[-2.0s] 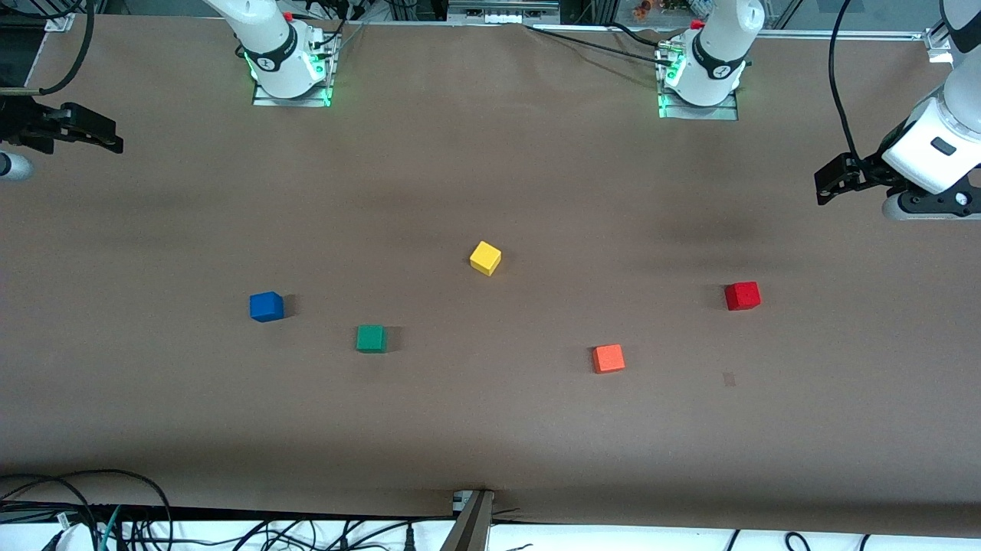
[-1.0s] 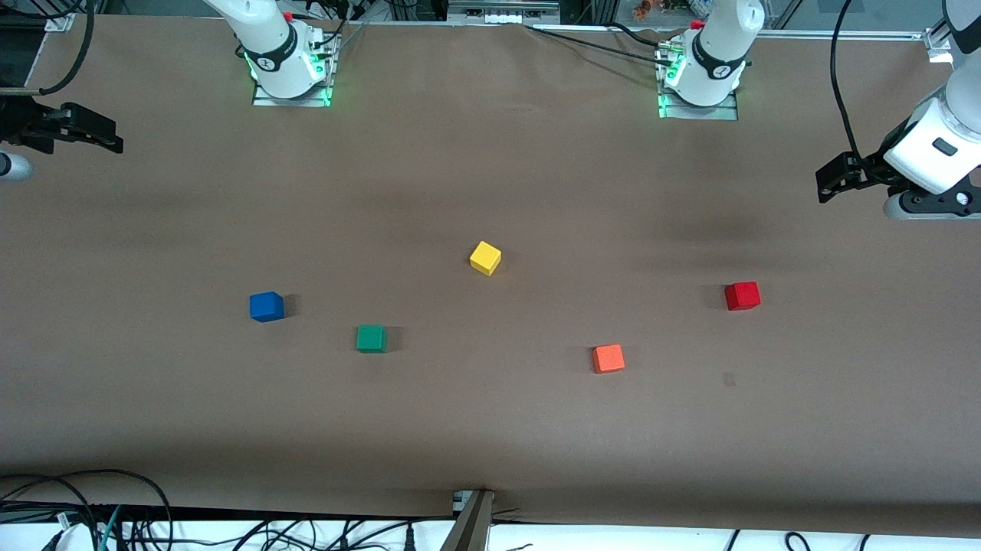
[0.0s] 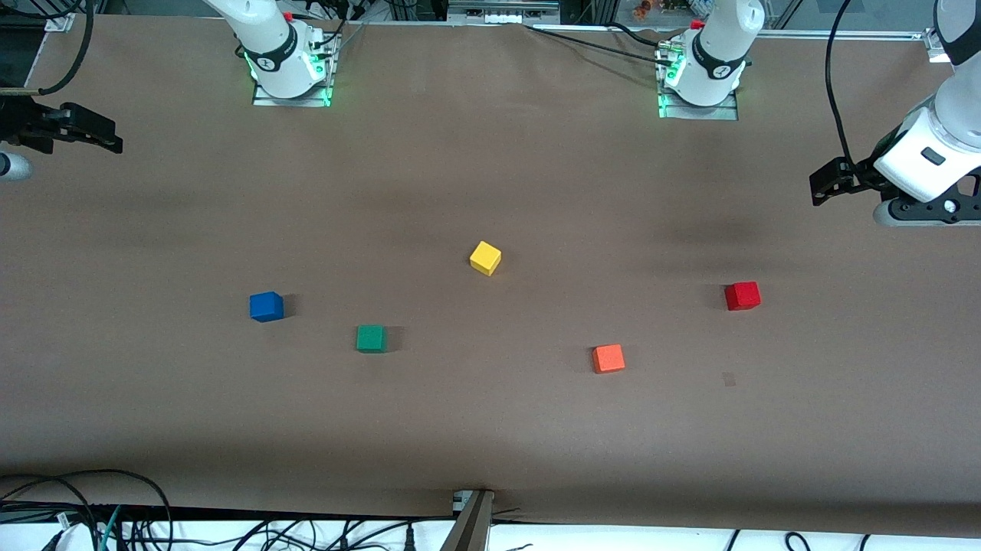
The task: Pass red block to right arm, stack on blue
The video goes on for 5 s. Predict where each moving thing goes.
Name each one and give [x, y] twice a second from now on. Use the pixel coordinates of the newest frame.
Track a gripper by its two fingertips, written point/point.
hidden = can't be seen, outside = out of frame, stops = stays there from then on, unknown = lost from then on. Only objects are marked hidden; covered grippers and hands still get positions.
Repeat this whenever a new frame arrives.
red block: [743, 295] [743, 295] [743, 295] [743, 295] [743, 295] [743, 295] [743, 295] [743, 295] [762, 294] [720, 294] [640, 283]
robot's left gripper: [816, 199]/[879, 199] [811, 190]/[874, 190] [805, 194]/[866, 195] [768, 250]/[820, 253] [744, 291]/[789, 292] [736, 304]/[776, 304] [726, 301]/[765, 301] [725, 299]/[748, 300] [752, 297]/[778, 298] [711, 302]/[739, 306] [624, 283]/[651, 288]
robot's right gripper: [54, 148]/[117, 147] [53, 148]/[116, 147] [50, 147]/[114, 147] [50, 147]/[114, 147] [50, 147]/[113, 147] [50, 147]/[113, 148] [51, 149]/[114, 149] [54, 152]/[117, 152] [55, 152]/[118, 152] [87, 171]/[144, 169] [165, 199]/[208, 193]

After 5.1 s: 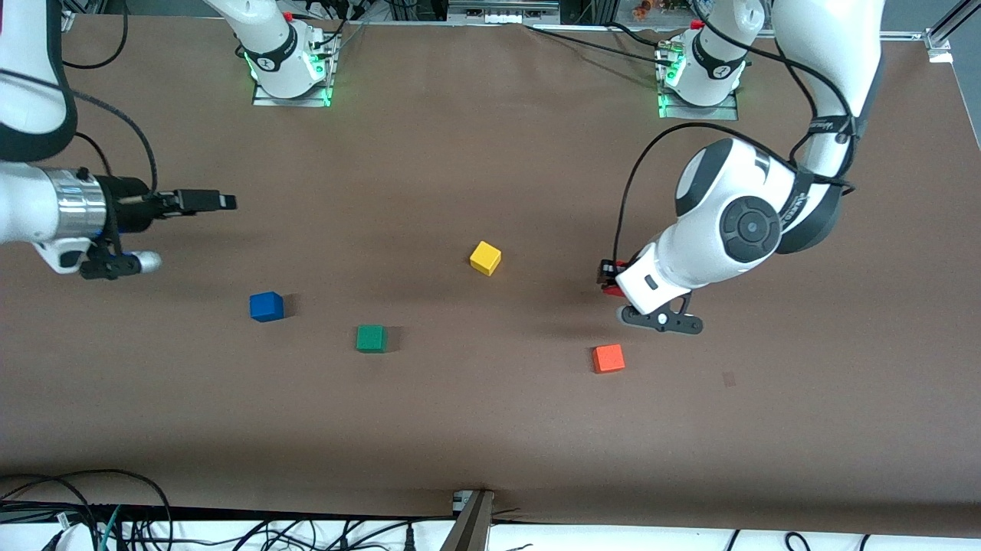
red block: [616, 279] [574, 293] [532, 302] [495, 299] [478, 290] [459, 283] [440, 277] [417, 266] [402, 263] stops
robot's left gripper: [606, 283]/[633, 288] [558, 297]/[585, 300] [504, 302]/[531, 310] [477, 292]/[501, 315] [451, 269]/[468, 299] [422, 251]/[432, 284] [424, 263]/[432, 296] [403, 253]/[413, 286] [391, 253]/[402, 285] [386, 257]/[398, 290] [388, 245]/[413, 302]
robot's right gripper: [192, 208]/[230, 202] [268, 231]/[289, 227] [318, 252]/[323, 251] [362, 258]/[356, 264] [399, 264]/[390, 273] [412, 267]/[398, 280] [410, 269]/[391, 282] [409, 276]/[384, 284] [414, 274]/[392, 281] [415, 276]/[400, 280] [414, 275]/[400, 278]

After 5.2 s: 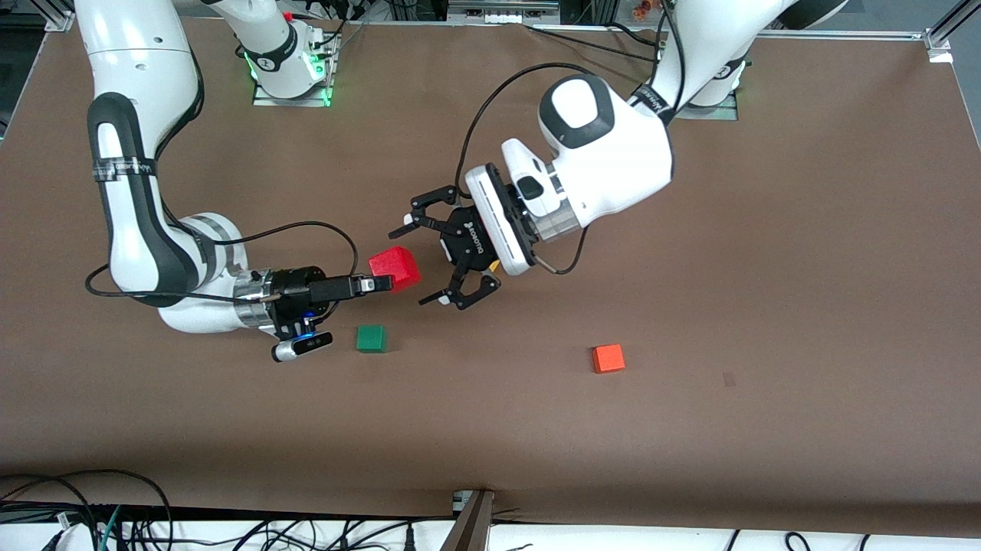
red block: [395, 268] [355, 278] [314, 287] [287, 292] [265, 293] [254, 294] stops
robot's left gripper: [393, 241]/[420, 301] [450, 233]/[469, 295] [519, 256]/[539, 304] [597, 279]/[629, 312] [728, 274]/[776, 301] [772, 249]/[831, 269] [838, 208]/[906, 215] [827, 188]/[891, 191] stops
robot's right gripper: [408, 278]/[396, 280] [363, 289]/[364, 285] [310, 301]/[328, 295] [265, 312]/[290, 304] [250, 306]/[276, 298] [246, 306]/[272, 299] [242, 308]/[269, 302] stops

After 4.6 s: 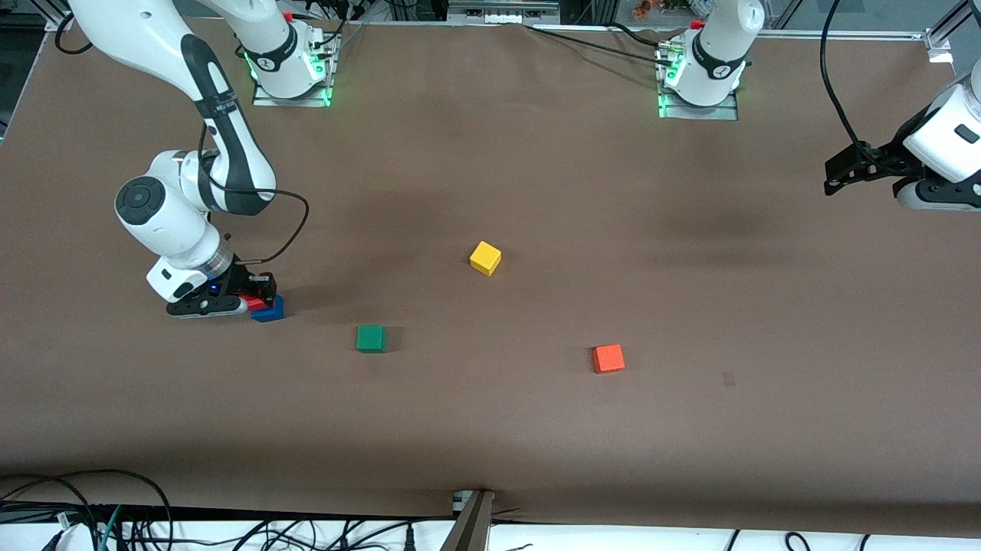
robot's right gripper: [242, 306]/[268, 304] [239, 306]/[265, 304] [234, 307]/[268, 304] [223, 304]/[266, 300] [185, 291]/[234, 285] [139, 252]/[194, 247] [108, 217]/[167, 214] [81, 174]/[144, 169] [35, 143]/[103, 141] [54, 130]/[120, 128] [62, 130]/[127, 128]

